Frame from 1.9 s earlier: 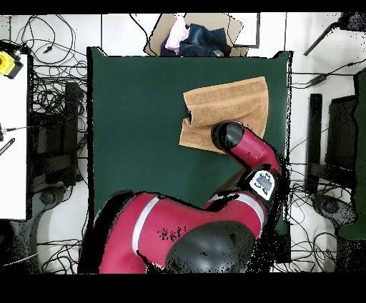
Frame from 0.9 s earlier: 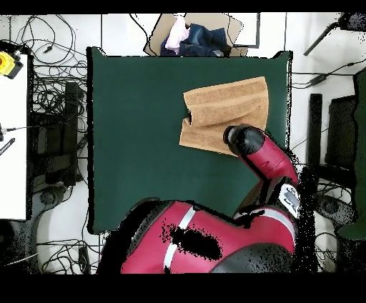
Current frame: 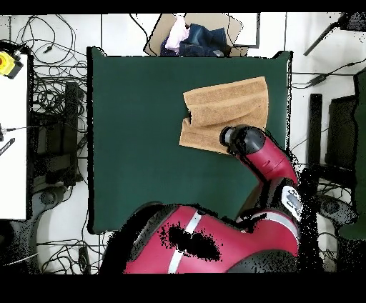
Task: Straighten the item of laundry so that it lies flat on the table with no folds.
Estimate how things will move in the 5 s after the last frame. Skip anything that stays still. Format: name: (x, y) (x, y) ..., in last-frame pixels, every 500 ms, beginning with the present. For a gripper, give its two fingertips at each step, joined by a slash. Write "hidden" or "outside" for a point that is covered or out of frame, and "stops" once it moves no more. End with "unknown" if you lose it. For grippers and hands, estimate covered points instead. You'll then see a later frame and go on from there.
gripper: (238, 138)/(236, 147) (233, 135)/(229, 144) (231, 131)/(228, 140) (231, 131)/(228, 140) (230, 132)/(227, 141) (215, 143)/(212, 152) (207, 149)/(205, 158) (209, 150)/(207, 160) (217, 145)/(215, 155) (230, 136)/(228, 145) (231, 134)/(229, 143)

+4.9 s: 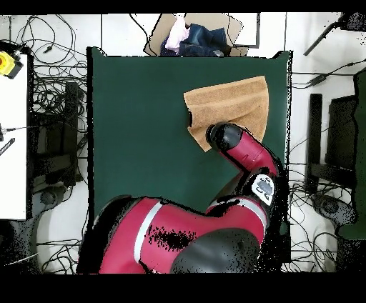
gripper: (231, 134)/(229, 143) (232, 133)/(230, 143) (232, 137)/(232, 141) (234, 142)/(234, 142) (234, 142)/(234, 142) (238, 140)/(236, 147) (238, 139)/(236, 149) (238, 139)/(236, 149) (243, 143)/(241, 153) (247, 143)/(245, 153) (248, 149)/(248, 149)

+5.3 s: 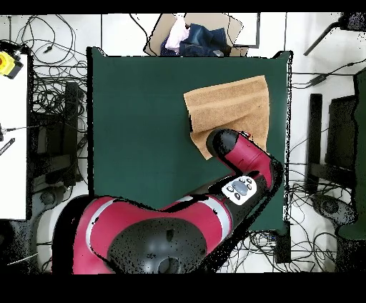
tan towel: (228, 115) (228, 116) (228, 116) (228, 118) (228, 120) (227, 122) (226, 129) (225, 149) (227, 166) stops
gripper: (248, 149)/(248, 149) (248, 149)/(248, 149) (247, 150)/(247, 150) (239, 154)/(239, 154) (236, 160)/(236, 160) (235, 162)/(235, 162) (233, 164)/(233, 164) (230, 183)/(230, 183) (234, 209)/(234, 209) (240, 213)/(238, 218) (234, 206)/(231, 216)

